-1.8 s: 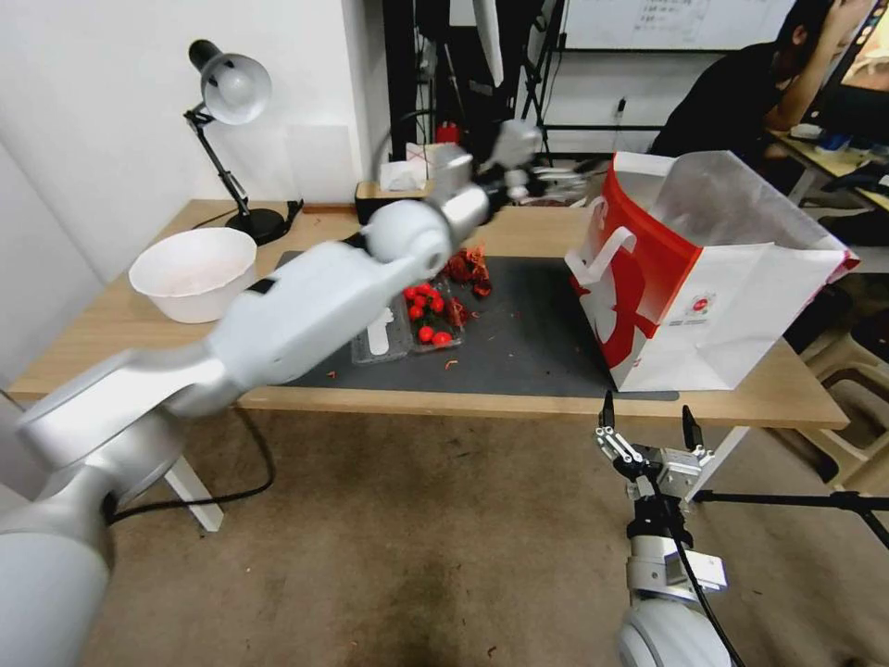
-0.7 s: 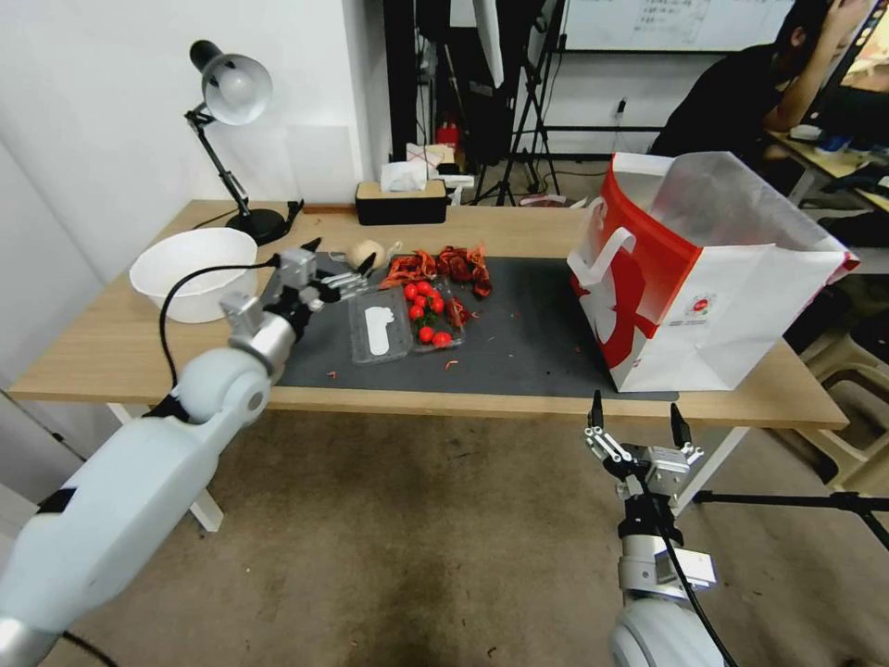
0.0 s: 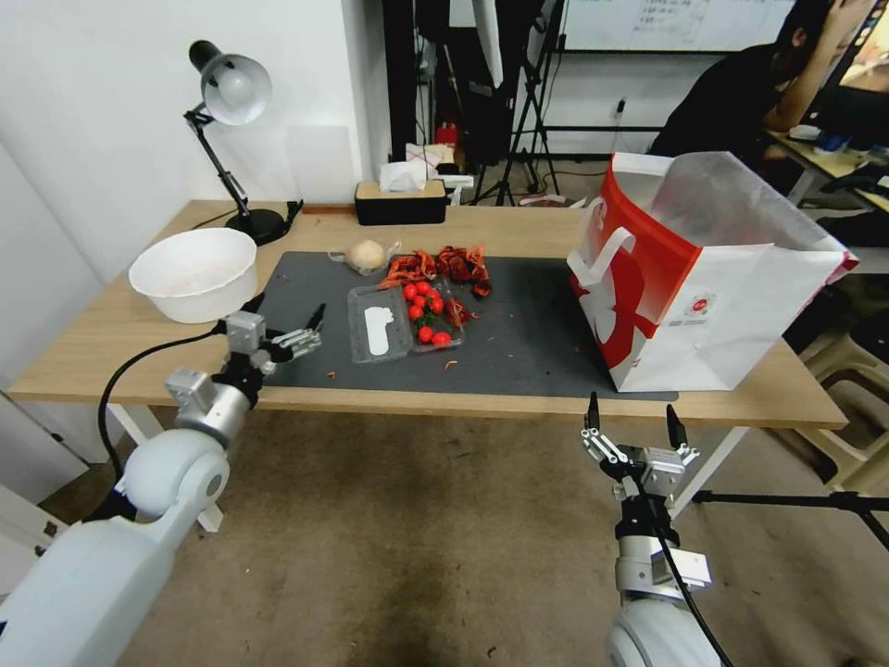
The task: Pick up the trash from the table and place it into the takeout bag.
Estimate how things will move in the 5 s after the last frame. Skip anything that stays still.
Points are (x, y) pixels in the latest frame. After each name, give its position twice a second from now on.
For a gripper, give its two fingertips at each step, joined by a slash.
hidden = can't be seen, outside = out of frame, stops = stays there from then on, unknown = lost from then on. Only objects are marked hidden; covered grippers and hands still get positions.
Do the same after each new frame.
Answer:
robot's left gripper: (265, 296)/(323, 306) (227, 345)/(289, 350) (216, 380)/(278, 383) (225, 363)/(287, 367) (273, 308)/(330, 317) (308, 262)/(358, 270) (350, 246)/(393, 254) (337, 250)/(378, 259) (343, 248)/(379, 255) (356, 250)/(382, 255) (368, 253)/(370, 254)

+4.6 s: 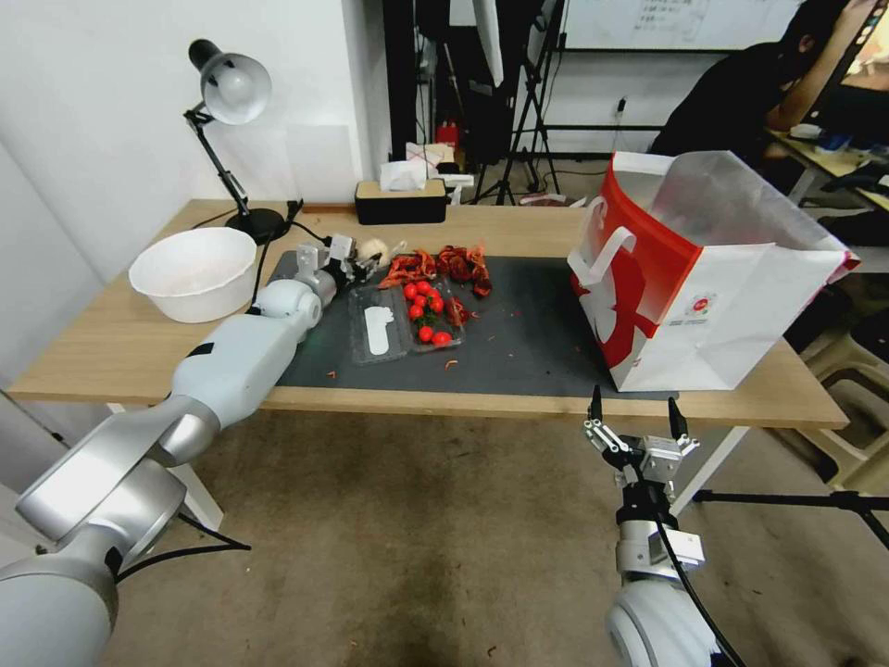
bun in clear plastic bag: (372, 253) (371, 252) (404, 195) (552, 165) (671, 142) hidden hidden hidden hidden hidden hidden
robot's left gripper: (360, 250)/(381, 254) (368, 250)/(369, 251) (402, 192)/(404, 192) (553, 133)/(554, 134) (682, 152)/(684, 153) (689, 170)/(705, 181) (647, 139)/(699, 174) (497, 151)/(546, 177) (383, 205)/(430, 224) (302, 249)/(357, 265) (239, 300)/(301, 311)

